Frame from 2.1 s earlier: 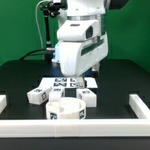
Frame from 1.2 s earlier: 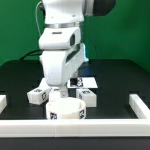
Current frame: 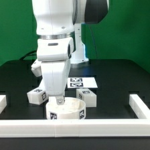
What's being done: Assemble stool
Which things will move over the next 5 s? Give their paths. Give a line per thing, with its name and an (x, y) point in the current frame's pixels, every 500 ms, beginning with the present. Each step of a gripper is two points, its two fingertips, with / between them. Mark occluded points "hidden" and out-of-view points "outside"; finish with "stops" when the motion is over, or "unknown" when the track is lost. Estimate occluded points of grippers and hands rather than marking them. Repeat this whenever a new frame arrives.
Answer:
round white stool seat: (66, 110) (69, 110) (72, 110) (76, 110) (66, 111) (66, 111) (85, 111) (107, 112) (116, 114) (117, 114) (115, 114)
white stool leg with tags: (86, 97) (86, 97) (86, 97) (86, 97) (86, 97) (86, 97) (88, 97) (91, 96) stops
gripper: (60, 103)/(63, 92) (66, 107)/(67, 95) (65, 110)/(67, 97) (66, 105)/(66, 101) (66, 104)/(66, 103) (66, 104)/(66, 103) (82, 103)/(82, 102) (105, 105)/(105, 104) (116, 107)/(116, 106) (116, 111)/(115, 103) (110, 106)/(110, 95)

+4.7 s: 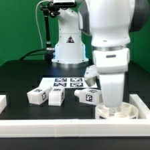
round white stool seat: (117, 114) (113, 113) stops
gripper: (111, 111)/(111, 100) (108, 97)/(109, 88) (94, 83)/(100, 78) (92, 85)/(99, 79) (101, 84)/(109, 77) (92, 88)/(103, 82) (89, 89)/(101, 83) (91, 94)/(105, 87) (94, 93)/(107, 86) (94, 97)/(107, 88) (91, 93)/(105, 86)

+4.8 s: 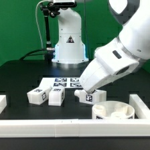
white stool leg with tags: (91, 96) (91, 96) (91, 96) (91, 96) (93, 96) (94, 88) (93, 82) (93, 77) (95, 72) (94, 72) (94, 73)
gripper: (91, 92)/(105, 85) (90, 94)/(104, 86) (89, 96)/(104, 87) (88, 101)/(103, 93) (92, 99)/(99, 95) (91, 94)/(98, 89) (88, 79)/(96, 75) (91, 78)/(98, 74) (91, 74)/(99, 70) (92, 70)/(102, 67) (88, 72)/(98, 70)

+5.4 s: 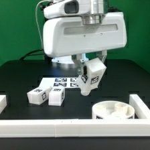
round white stool seat: (113, 113) (113, 113) (113, 113) (113, 113) (113, 113) (113, 113) (113, 113) (113, 113) (113, 113) (111, 113) (105, 113)
white stool leg with tags: (92, 76) (74, 80) (92, 81) (109, 81) (115, 83) (119, 86) (122, 88) (125, 91) (124, 94) (119, 97) (113, 99)
gripper: (86, 73)/(98, 70) (67, 75)/(79, 75) (96, 76)/(108, 74) (98, 77)/(110, 76) (110, 79)/(121, 78) (108, 82)/(119, 82) (116, 83)/(126, 82) (121, 87)/(132, 86) (117, 89)/(127, 88) (112, 93)/(123, 92) (104, 95)/(115, 94)

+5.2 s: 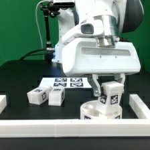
round white stool seat: (101, 113) (101, 113) (101, 113) (101, 113) (101, 113) (101, 113) (101, 113) (101, 113) (101, 113) (102, 113) (105, 114)
gripper: (102, 95)/(116, 94) (101, 90)/(124, 88) (109, 82)/(133, 77) (114, 80)/(137, 74) (115, 80)/(134, 74) (116, 81)/(130, 75) (121, 82)/(119, 78) (121, 84)/(108, 81) (119, 90)/(98, 87) (116, 91)/(99, 88) (112, 90)/(102, 88)

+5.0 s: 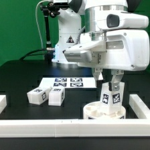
round white stool seat: (105, 114) (107, 113) (108, 114) (111, 114) (113, 114) (116, 113) (119, 113) stops
white stool leg with tags: (112, 99) (113, 99) (113, 100) (112, 100) (112, 101) (116, 102) (122, 101) (124, 101) (124, 100) (124, 101) (124, 102)
gripper: (112, 90)/(102, 88) (110, 91)/(106, 88) (106, 92)/(109, 88) (104, 92)/(112, 88) (101, 92)/(113, 89) (105, 93)/(120, 90) (115, 91)/(131, 89) (119, 91)/(133, 90) (123, 90)/(133, 90) (122, 87)/(136, 87) (117, 80)/(142, 76)

